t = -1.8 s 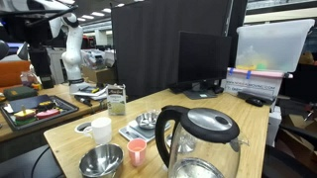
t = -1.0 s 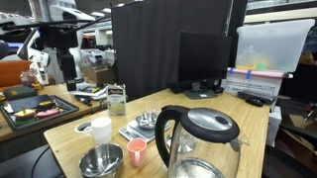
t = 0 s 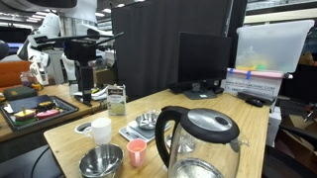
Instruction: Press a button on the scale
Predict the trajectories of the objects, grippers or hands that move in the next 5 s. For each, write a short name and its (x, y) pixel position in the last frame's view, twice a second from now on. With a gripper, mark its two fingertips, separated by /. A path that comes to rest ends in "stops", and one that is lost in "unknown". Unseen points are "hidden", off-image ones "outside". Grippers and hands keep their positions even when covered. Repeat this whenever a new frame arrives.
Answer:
black robot gripper: (87, 101)/(85, 98) (99, 110)/(98, 109) (111, 114)/(110, 113) (116, 115)/(116, 114) (117, 115)/(116, 114) (117, 116)/(117, 115) (119, 117)/(118, 116) (124, 120)/(124, 119) (126, 122)/(126, 121) (129, 122)/(129, 121) (133, 129)/(133, 128)

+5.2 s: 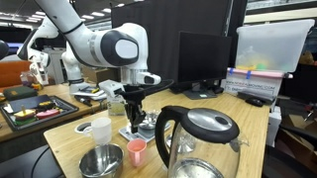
black robot gripper: (134, 133)/(134, 132) (136, 135)/(136, 134) (137, 136)/(138, 135) (139, 138)/(139, 137) stops

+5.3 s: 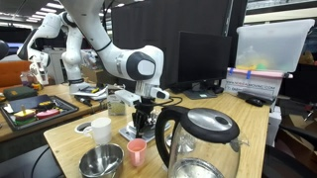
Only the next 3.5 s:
black robot gripper: (139, 138)/(139, 137) (138, 138)/(139, 137) (138, 138)/(139, 137) (139, 126)/(139, 125) (140, 116)/(140, 115) (140, 113)/(140, 112) (139, 111)/(139, 110) (139, 109)/(139, 108)

